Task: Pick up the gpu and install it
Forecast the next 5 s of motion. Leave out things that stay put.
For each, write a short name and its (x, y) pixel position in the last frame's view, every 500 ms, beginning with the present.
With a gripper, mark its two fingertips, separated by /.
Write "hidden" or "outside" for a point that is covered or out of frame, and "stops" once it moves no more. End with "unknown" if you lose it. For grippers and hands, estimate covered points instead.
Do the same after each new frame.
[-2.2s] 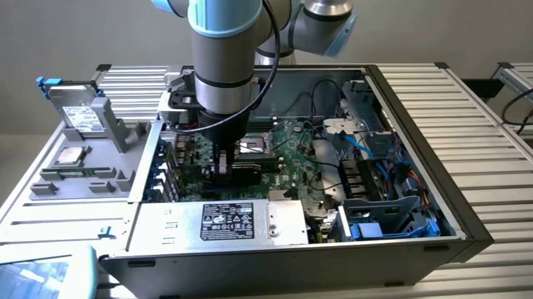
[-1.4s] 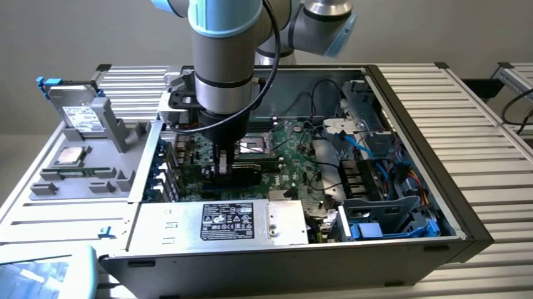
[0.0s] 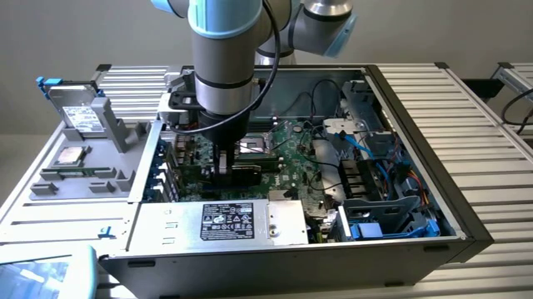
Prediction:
gripper: (225, 173)/(224, 184) (225, 171)/(224, 185) (224, 165)/(223, 180) (222, 158)/(222, 172) (221, 152)/(221, 167) (221, 152)/(221, 167) (221, 152)/(221, 167) (221, 152)/(221, 167) (221, 154)/(221, 165) (221, 159)/(221, 161) (220, 160)/(220, 160)

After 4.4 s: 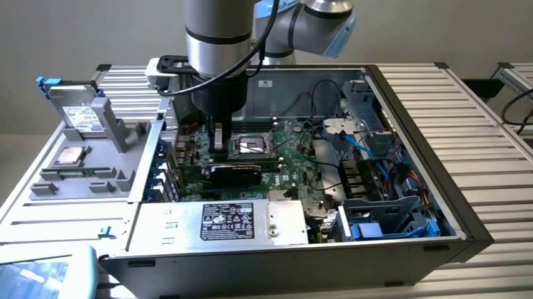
gripper: (221, 157)/(221, 162) (220, 159)/(220, 160) (220, 160)/(220, 161) (216, 161)/(216, 162) (214, 162)/(214, 163) stops

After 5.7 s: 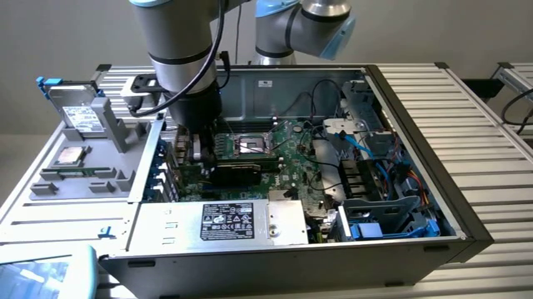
gripper: (211, 165)/(211, 165) (211, 165)/(211, 166) (211, 161)/(211, 162) (213, 159)/(213, 159) (224, 158)/(223, 159) (230, 158)/(230, 159) (231, 160)/(231, 160) (232, 163)/(232, 163) (232, 165)/(232, 166) (232, 167)/(232, 167) (231, 160)/(231, 161)

